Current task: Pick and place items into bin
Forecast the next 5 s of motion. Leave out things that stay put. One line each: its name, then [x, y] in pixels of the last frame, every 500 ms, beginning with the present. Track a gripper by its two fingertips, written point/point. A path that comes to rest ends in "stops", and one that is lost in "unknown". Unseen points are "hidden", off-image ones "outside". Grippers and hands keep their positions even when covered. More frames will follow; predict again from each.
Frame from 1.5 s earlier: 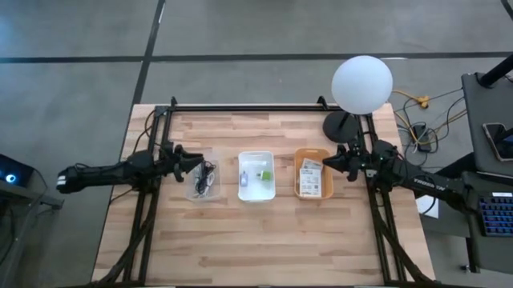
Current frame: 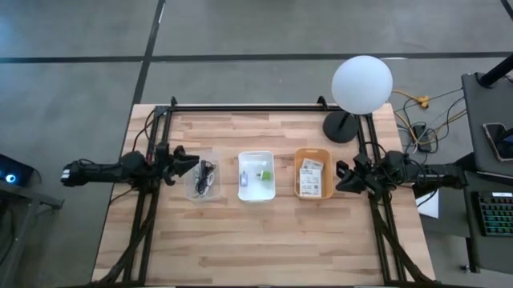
robot's right gripper: [336, 188]/[336, 188] [336, 189]/[336, 188] [338, 197]/[337, 196] [332, 173]/[332, 173] stops

